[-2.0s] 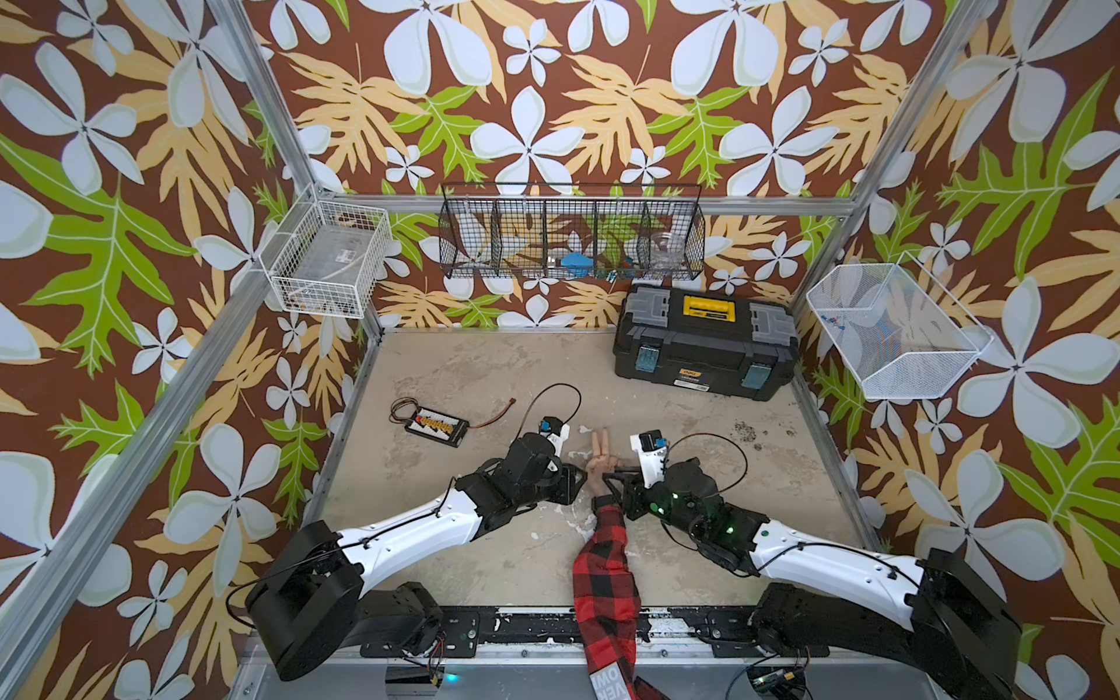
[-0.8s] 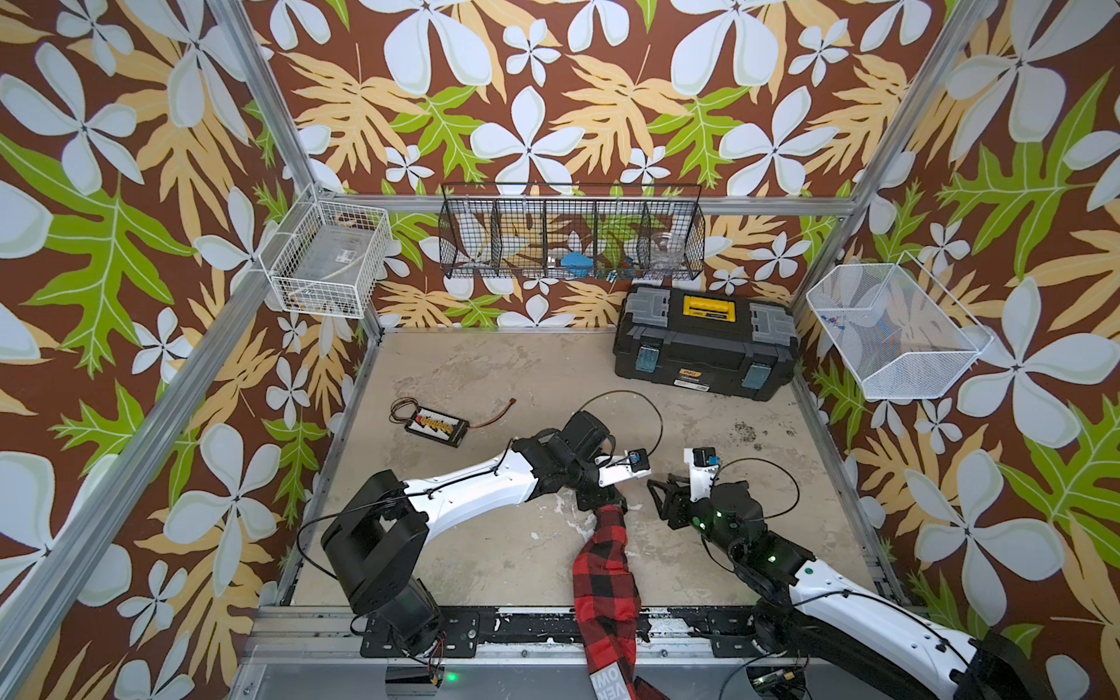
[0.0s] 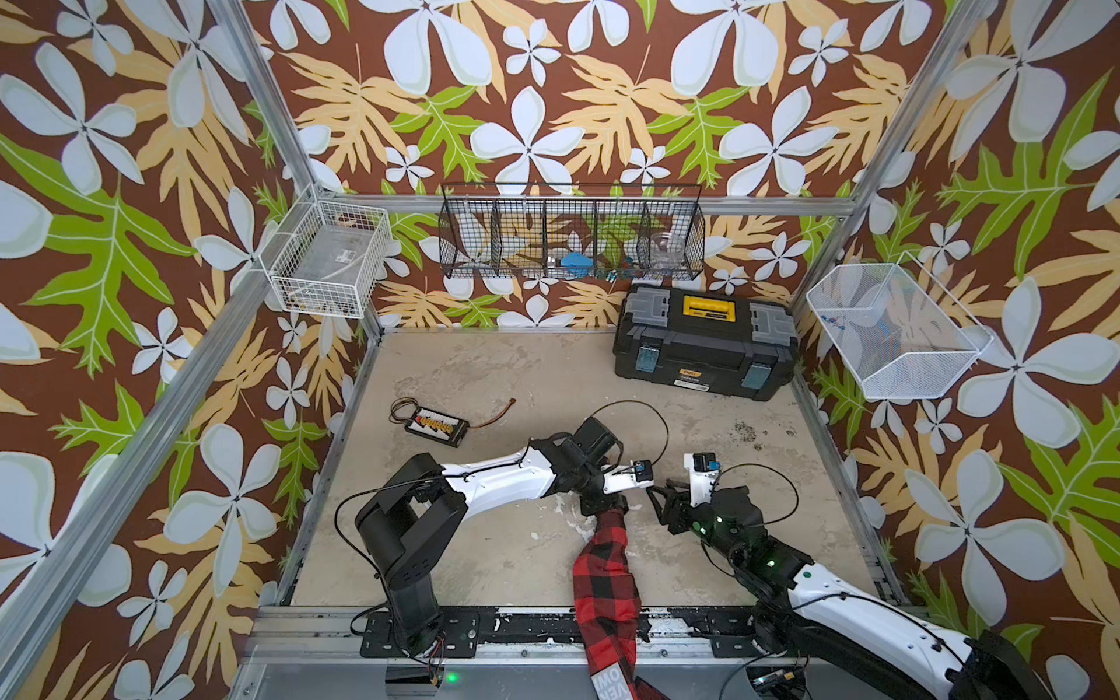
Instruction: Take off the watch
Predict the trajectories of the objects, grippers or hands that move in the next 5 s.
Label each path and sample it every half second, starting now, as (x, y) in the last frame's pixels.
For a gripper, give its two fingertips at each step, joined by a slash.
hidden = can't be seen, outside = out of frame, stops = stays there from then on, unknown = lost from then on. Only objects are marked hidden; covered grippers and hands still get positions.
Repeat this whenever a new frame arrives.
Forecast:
black wristwatch: (611, 504) (605, 508) (605, 508) (605, 506) (600, 495) (599, 490) stops
robot's left gripper: (619, 494)/(621, 508) (614, 495)/(616, 509) (614, 497)/(615, 511) (613, 497)/(614, 507) (604, 484)/(607, 494) (607, 484)/(610, 493) (605, 484)/(608, 493) (604, 482)/(607, 491) (606, 480)/(609, 489) (597, 480)/(600, 489) (589, 479)/(594, 488)
robot's right gripper: (648, 488)/(666, 484) (645, 489)/(663, 485) (644, 489)/(663, 486) (639, 493)/(656, 487) (630, 492)/(645, 481) (615, 495)/(628, 482) (613, 495)/(624, 484) (606, 489)/(613, 482) stops

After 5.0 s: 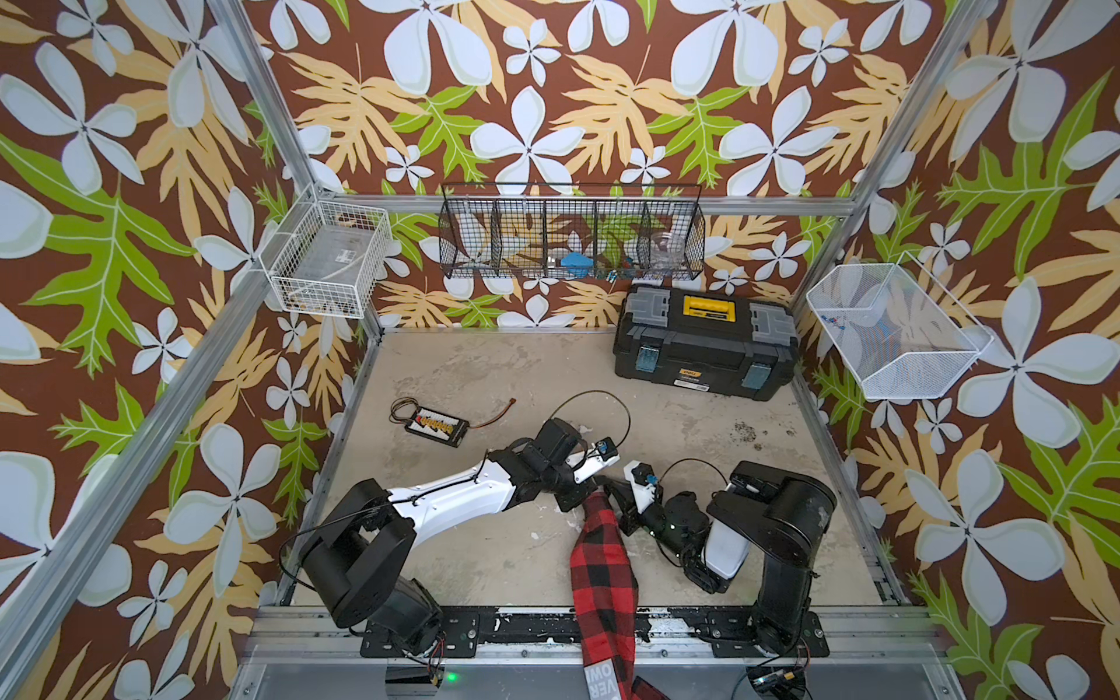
robot's left gripper: (589, 479)/(594, 488) (583, 481)/(588, 490) (579, 482)/(584, 491) (570, 482)/(577, 491) (572, 471)/(584, 482) (547, 446)/(563, 454) (548, 456)/(564, 458) (541, 458)/(558, 458) (561, 472)/(579, 471) (569, 488)/(587, 487) (568, 494)/(585, 492)
robot's right gripper: (611, 484)/(612, 484) (613, 485)/(614, 484) (613, 485)/(613, 485) (623, 483)/(624, 483) (618, 474)/(632, 467) (619, 463)/(638, 456) (605, 501)/(635, 493) (587, 506)/(619, 497) (596, 508)/(610, 504) (598, 509)/(612, 504) (599, 500)/(614, 496)

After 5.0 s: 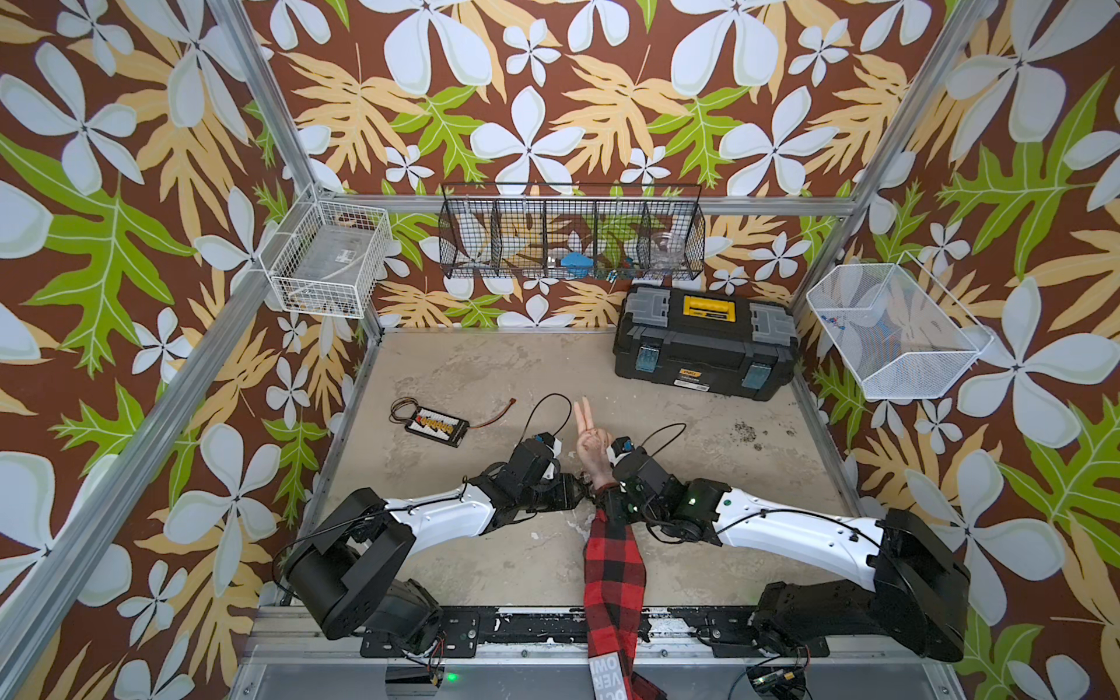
black wristwatch: (593, 490) (597, 490) (595, 480) (596, 479) (590, 470) (562, 475) (529, 471) (518, 468) stops
robot's left gripper: (568, 494)/(585, 492) (569, 487)/(587, 485) (582, 472)/(598, 470) (587, 469)/(597, 470) (580, 453)/(582, 453) (537, 469)/(539, 469) (503, 480)/(505, 480) (497, 475)/(509, 474) (492, 453)/(508, 452) (469, 432)/(511, 424) (413, 447)/(458, 431)
robot's right gripper: (599, 500)/(614, 496) (608, 495)/(623, 492) (618, 500)/(633, 497) (625, 500)/(640, 498) (629, 503)/(644, 501) (624, 508)/(640, 506) (620, 507)/(635, 504) (615, 502)/(633, 499) (615, 490)/(649, 485) (648, 453)/(691, 449) (700, 448)/(746, 447)

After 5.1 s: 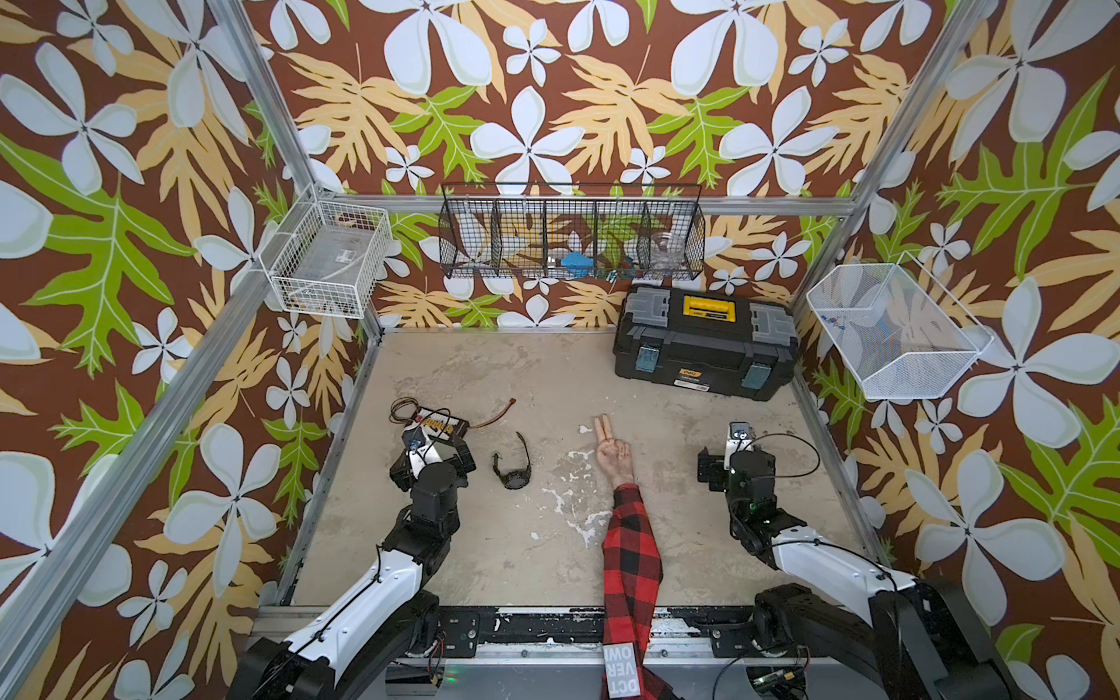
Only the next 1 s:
robot's right gripper: (707, 449)/(753, 450) (723, 431)/(770, 438) (713, 424)/(758, 427)

